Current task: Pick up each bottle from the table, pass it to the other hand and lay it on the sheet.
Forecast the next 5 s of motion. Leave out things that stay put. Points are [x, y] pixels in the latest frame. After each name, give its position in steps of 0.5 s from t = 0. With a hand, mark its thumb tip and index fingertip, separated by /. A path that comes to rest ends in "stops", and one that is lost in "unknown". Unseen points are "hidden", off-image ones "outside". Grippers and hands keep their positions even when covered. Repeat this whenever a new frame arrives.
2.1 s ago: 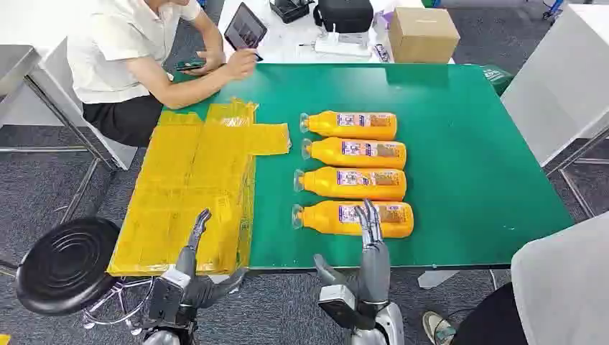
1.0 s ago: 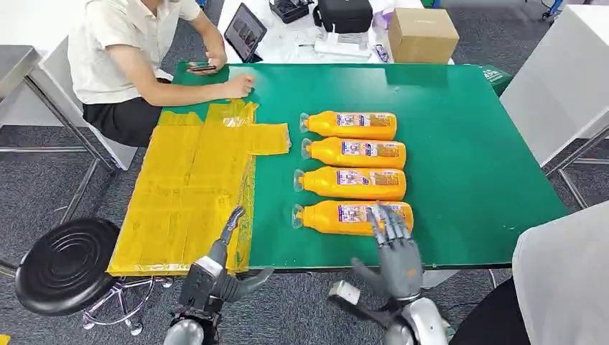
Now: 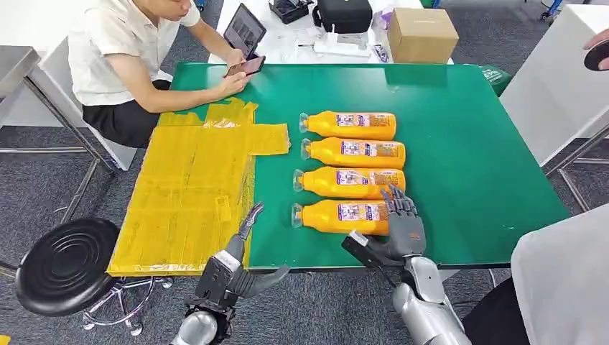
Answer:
orange detergent bottle: [354, 217] [351, 209] [345, 207] [334, 208] [321, 211] [293, 216] [261, 223] [251, 233] [248, 238] [241, 232] [226, 216]
left robot hand: [288, 269]/[262, 204] [293, 267]/[266, 202] [289, 264]/[261, 203] [278, 258]/[246, 207] [270, 261]/[241, 213] [266, 254]/[240, 213] [264, 244]/[238, 210] [255, 232]/[236, 201] [255, 230]/[239, 203] [252, 225]/[233, 199] [245, 213]/[227, 185]
right robot hand: [360, 238]/[384, 192] [363, 232]/[378, 192] [362, 233]/[371, 194] [358, 241]/[365, 199] [345, 246]/[350, 206] [319, 251]/[323, 211] [290, 257]/[291, 215] [275, 268]/[281, 226] [270, 272]/[281, 223] [272, 280]/[283, 218] [277, 280]/[286, 214]
standing person's hand: [599, 65]/[584, 47] [588, 80]/[577, 61] outside outside outside outside outside outside outside outside outside

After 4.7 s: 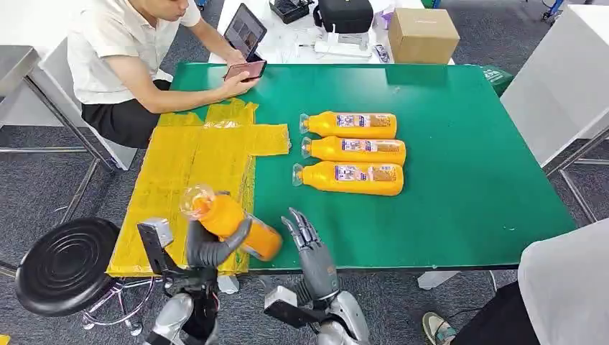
orange detergent bottle: [234, 226] [219, 207] [206, 192] [200, 194] [197, 199] [197, 201] [197, 201] [197, 201] [197, 201] [202, 182] [210, 149]
orange detergent bottle: [349, 177] [349, 177] [349, 177] [349, 177] [349, 177] [349, 177] [349, 177] [349, 177] [355, 196] [359, 209] [360, 208]
left robot hand: [249, 219]/[226, 193] [241, 208]/[228, 178] [235, 198]/[230, 167] [237, 196]/[232, 166] [241, 197]/[236, 167] [256, 198]/[249, 167] [264, 205]/[246, 157] [251, 210]/[215, 155] [232, 212]/[182, 161] [230, 217]/[179, 166] [239, 224]/[191, 170]
right robot hand: [274, 286]/[283, 218] [279, 275]/[290, 210] [281, 267]/[293, 204] [274, 270]/[284, 208] [268, 272]/[277, 211] [267, 273]/[277, 214] [261, 287]/[268, 218] [282, 285]/[289, 215] [329, 247]/[348, 190] [348, 226]/[374, 177] [346, 226]/[370, 177]
seated person's left hand (as seen in image): [247, 72]/[260, 80] [244, 70]/[255, 76] [242, 68]/[252, 73] [242, 68]/[257, 73] [243, 69]/[260, 73] [242, 69]/[260, 73] [243, 68]/[260, 75] [268, 125]/[284, 125] [301, 180]/[309, 187] [297, 164]/[300, 178] [271, 119]/[276, 131]
standing person's hand: outside outside [494, 95]/[483, 111] [501, 96]/[491, 111] [522, 87]/[510, 105] [586, 67]/[569, 87] outside outside [584, 75]/[562, 53] outside outside

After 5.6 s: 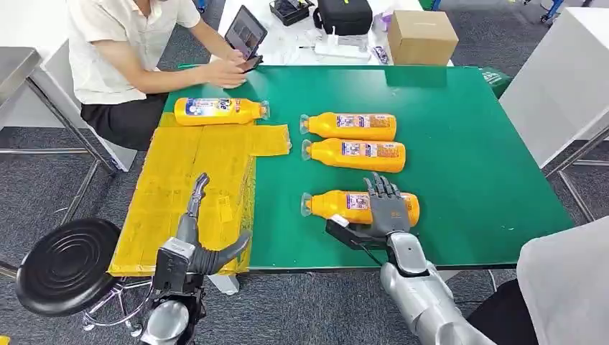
orange detergent bottle: [362, 208] [362, 208] [362, 209] [363, 204] [366, 197] [348, 198] [322, 200] [276, 208] [253, 207] [240, 204] [223, 202]
left robot hand: [248, 233]/[206, 174] [247, 235]/[205, 176] [246, 234]/[202, 178] [245, 231]/[202, 177] [245, 229]/[202, 176] [251, 237]/[218, 190] [265, 249]/[240, 199] [277, 246]/[250, 194] [270, 232]/[245, 190] [259, 221]/[238, 188] [243, 215]/[213, 188]
right robot hand: [344, 226]/[365, 178] [351, 228]/[371, 181] [360, 229]/[378, 184] [372, 226]/[383, 185] [383, 222]/[388, 186] [363, 228]/[371, 192] [333, 232]/[344, 195] [294, 241]/[303, 201] [273, 243]/[282, 202] [263, 244]/[275, 201] [263, 261]/[276, 207]
seated person's left hand (as seen in image): [240, 64]/[246, 74] [243, 61]/[251, 67] [242, 71]/[254, 76] [242, 75]/[254, 80] [242, 78]/[252, 82] [241, 77]/[251, 81] [240, 75]/[252, 78] [241, 72]/[251, 76] stops
standing person's hand: outside outside [591, 82]/[582, 64] [595, 78]/[587, 58] [599, 73]/[593, 51] outside outside outside outside outside outside

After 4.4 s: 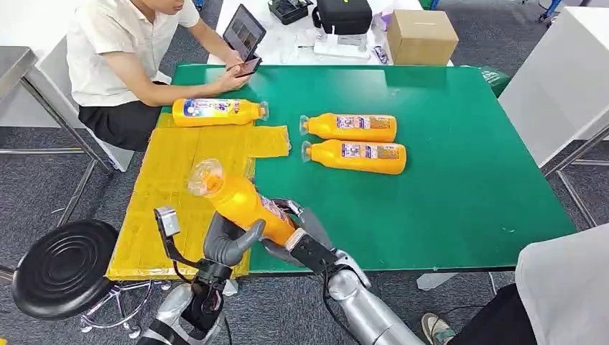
orange detergent bottle: [244, 204] [226, 202] [215, 198] [212, 192] [209, 185] [216, 190] [224, 194] [224, 194] [224, 194] [221, 173] [216, 136]
orange detergent bottle: [356, 156] [356, 156] [356, 156] [356, 156] [356, 156] [356, 156] [356, 156] [360, 184] [363, 209] stops
left robot hand: [263, 222]/[243, 188] [246, 216]/[218, 188] [234, 209]/[207, 184] [230, 201]/[215, 174] [226, 193]/[223, 165] [238, 202]/[228, 160] [249, 210]/[233, 154] [216, 206]/[183, 159] [196, 206]/[155, 161] [195, 212]/[153, 166] [196, 221]/[154, 175]
right robot hand: [264, 241]/[275, 200] [263, 258]/[276, 206] [263, 266]/[273, 210] [263, 263]/[265, 211] [264, 259]/[258, 212] [267, 263]/[262, 215] [271, 267]/[265, 218] [287, 270]/[295, 213] [323, 254]/[336, 200] [357, 242]/[368, 193] [379, 239]/[394, 193]
seated person's left hand (as seen in image): [240, 69]/[250, 76] [240, 69]/[250, 76] [239, 68]/[251, 76] [238, 68]/[252, 76] [237, 67]/[253, 76] [263, 100]/[276, 100] [288, 132]/[299, 123] [311, 170]/[318, 177] [308, 176]/[308, 195] [283, 157]/[285, 174] [249, 133]/[259, 144]

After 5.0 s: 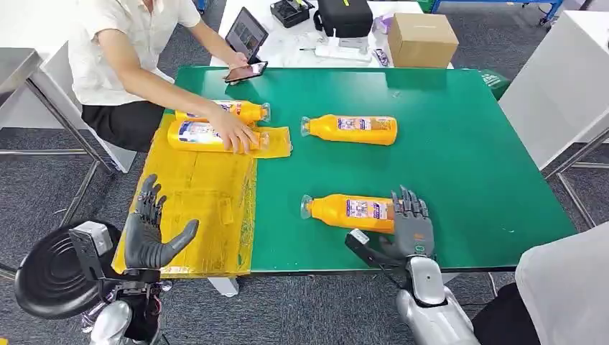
orange detergent bottle: [361, 213] [356, 209] [352, 205] [348, 200] [344, 197] [333, 194] [294, 198] [261, 200] [248, 196] [243, 201] [239, 198]
left robot hand: [196, 221]/[154, 175] [204, 217]/[165, 170] [213, 213]/[175, 165] [219, 211]/[184, 163] [223, 212]/[191, 164] [229, 215]/[200, 167] [246, 221]/[218, 177] [260, 225]/[233, 185] [260, 219]/[239, 178] [261, 219]/[246, 174] [258, 210]/[251, 176]
right robot hand: [379, 239]/[394, 193] [374, 233]/[387, 190] [369, 227]/[379, 187] [367, 223]/[374, 186] [367, 222]/[371, 185] [359, 223]/[362, 186] [319, 232]/[324, 192] [285, 239]/[291, 197] [272, 237]/[280, 196] [267, 240]/[274, 200] [263, 239]/[271, 200]
seated person's left hand (as seen in image): [249, 133]/[259, 144] [246, 110]/[257, 118] [243, 86]/[256, 91] [242, 72]/[255, 75] stops

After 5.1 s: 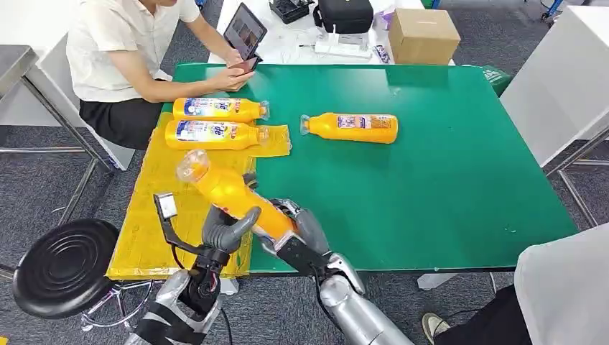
orange detergent bottle: [238, 197] [224, 192] [211, 186] [208, 184] [223, 188] [237, 191] [242, 193] [244, 193] [246, 194] [235, 185] [224, 176]
orange detergent bottle: [350, 128] [350, 128] [350, 128] [350, 128] [350, 128] [350, 128] [350, 128] [350, 128] [364, 140] [368, 160] [372, 180]
left robot hand: [258, 209]/[252, 176] [242, 203]/[236, 171] [226, 197]/[219, 165] [223, 194]/[216, 163] [238, 195]/[232, 164] [253, 197]/[249, 166] [269, 193]/[265, 159] [251, 199]/[226, 152] [237, 208]/[207, 161] [245, 219]/[215, 166] [253, 231]/[223, 171]
right robot hand: [262, 239]/[270, 200] [258, 253]/[261, 205] [255, 267]/[252, 210] [252, 275]/[246, 215] [248, 274]/[244, 217] [244, 273]/[242, 220] [245, 274]/[252, 209] [245, 274]/[254, 211] [272, 267]/[280, 205] [312, 245]/[322, 191] [352, 223]/[365, 176]
seated person's left hand (as seen in image): [243, 70]/[255, 73] [243, 70]/[256, 75] [243, 70]/[256, 76] [242, 70]/[257, 78] [242, 70]/[256, 79] [241, 70]/[254, 80] [229, 53]/[240, 62] [287, 113]/[299, 107] [323, 149]/[333, 145] [297, 153]/[304, 159] [271, 157]/[275, 173]
standing person's hand: outside outside outside [549, 122]/[532, 140] [562, 114]/[546, 133] [575, 107]/[560, 127] [578, 118]/[558, 146] outside outside outside outside

